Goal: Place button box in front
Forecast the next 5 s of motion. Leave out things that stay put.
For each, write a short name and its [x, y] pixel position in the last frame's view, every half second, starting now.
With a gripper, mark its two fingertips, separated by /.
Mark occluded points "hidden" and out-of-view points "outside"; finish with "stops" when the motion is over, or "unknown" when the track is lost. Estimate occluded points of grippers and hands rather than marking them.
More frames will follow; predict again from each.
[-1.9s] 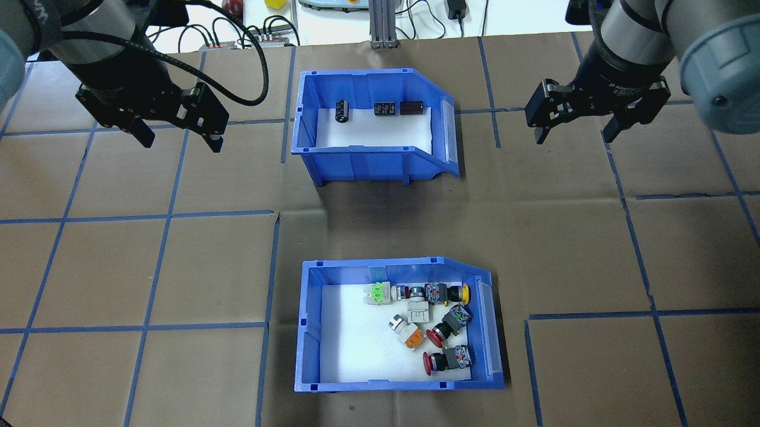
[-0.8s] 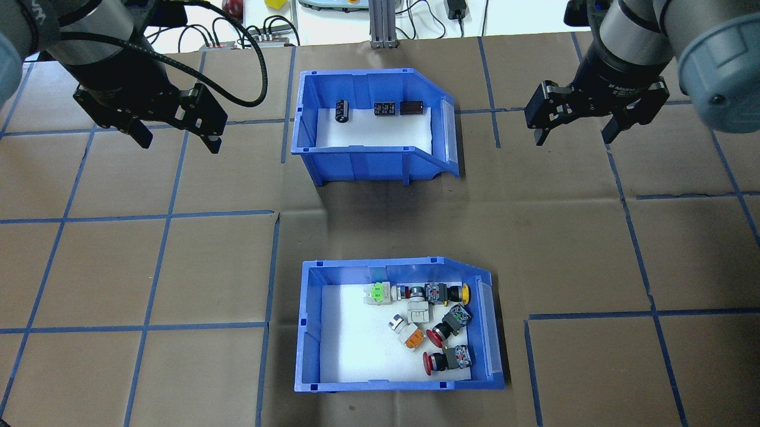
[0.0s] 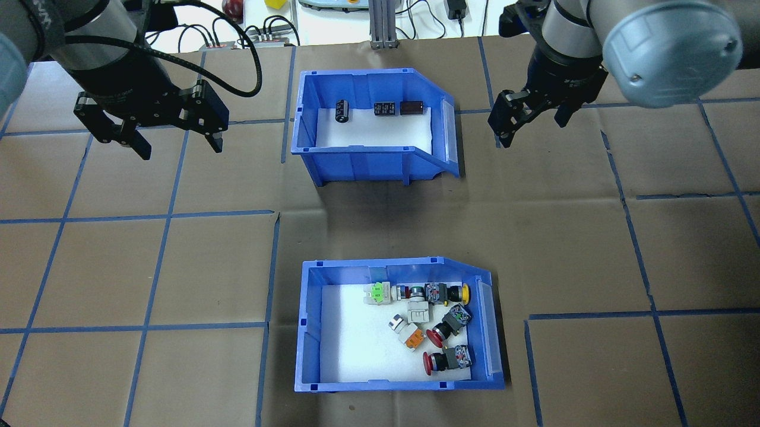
blue bin with push buttons: [400, 324] [400, 324] [400, 324] [400, 324] [400, 324] [400, 324] [400, 324] [400, 324] [400, 324] [400, 311] [368, 241]
blue bin with black capacitors: [375, 126] [375, 126] [375, 126] [375, 126] [375, 126] [375, 126] [391, 94] [451, 60] [547, 40] [618, 72] [630, 120]
robot's left gripper: [152, 153]/[218, 148] [170, 195]/[229, 164] [217, 253]/[257, 203] [272, 328]/[293, 270] [320, 374]/[330, 313] [351, 401]/[355, 340] [369, 421]/[369, 360] [376, 426]/[377, 376] [375, 394]/[375, 390] [378, 376]/[378, 376] [348, 301]/[348, 301]
robot's right gripper: [506, 143]/[558, 125] [438, 132]/[472, 99] [372, 139]/[389, 101] [346, 151]/[352, 114] [353, 170]/[357, 140] [361, 158]/[362, 153] [366, 132]/[366, 129] [429, 91]/[429, 87] [539, 62]/[538, 60] [622, 99]/[621, 96] [639, 158]/[638, 155]

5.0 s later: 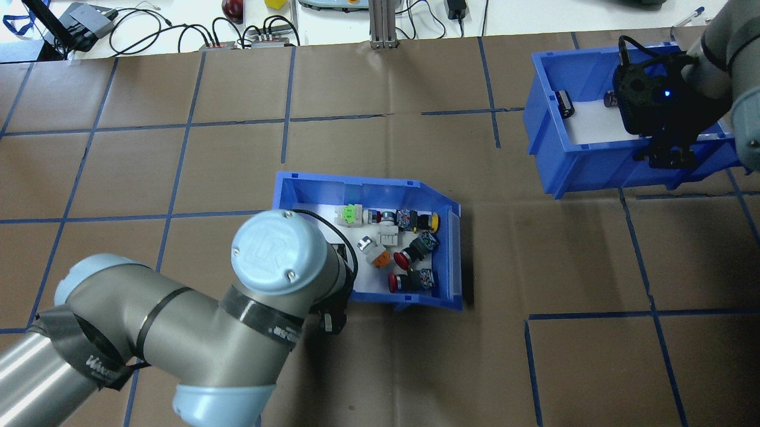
blue bin with push buttons: [367, 240] [375, 162] [394, 123] stops
blue bin with black capacitors: [631, 121] [622, 139] [622, 147] [621, 154] [621, 156] [621, 157] [620, 163] [615, 183] [588, 218] [535, 237] [472, 245]
robot's left gripper: [347, 299]/[347, 299] [350, 209]/[350, 208] [379, 164]/[379, 163] [381, 161]/[381, 159] [380, 171]/[380, 136] [380, 171]/[381, 132] [345, 160]/[360, 117] [245, 168]/[290, 131] [204, 155]/[266, 151] [172, 173]/[237, 175] [173, 194]/[238, 195]
robot's right gripper: [639, 159]/[638, 155] [629, 188]/[628, 184] [631, 195]/[631, 190] [631, 200]/[630, 196] [632, 201]/[631, 197] [632, 203]/[631, 198] [632, 206]/[631, 202] [628, 229]/[627, 224] [594, 270]/[594, 265] [535, 292]/[535, 286] [471, 301]/[471, 295]

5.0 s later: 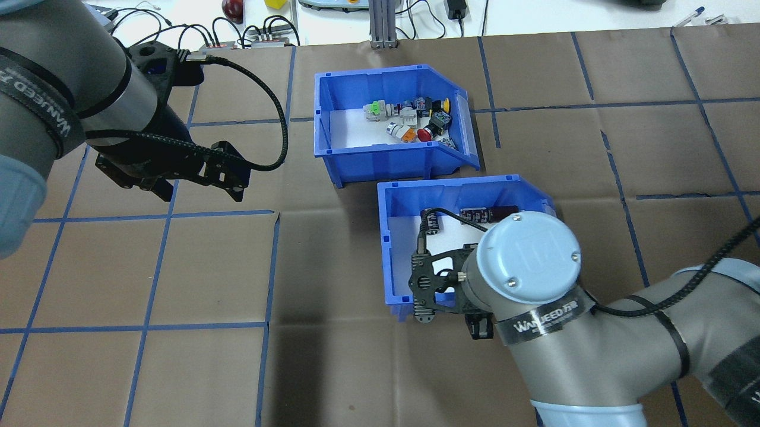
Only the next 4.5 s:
blue bin with black capacitors: [471, 246] [444, 256] [433, 273] [433, 280] stops
robot's left gripper: [173, 194]/[238, 195] [169, 198]/[234, 204] [171, 202]/[235, 207] [172, 187]/[236, 191] [174, 178]/[237, 182] [174, 172]/[238, 176] stops
robot's right gripper: [470, 301]/[470, 295] [432, 313]/[432, 307] [424, 349]/[420, 294] [429, 341]/[427, 285] [471, 309]/[477, 251] [521, 239]/[550, 191] [561, 177]/[618, 153] [556, 147]/[623, 146] [530, 145]/[594, 146] [523, 144]/[587, 144]

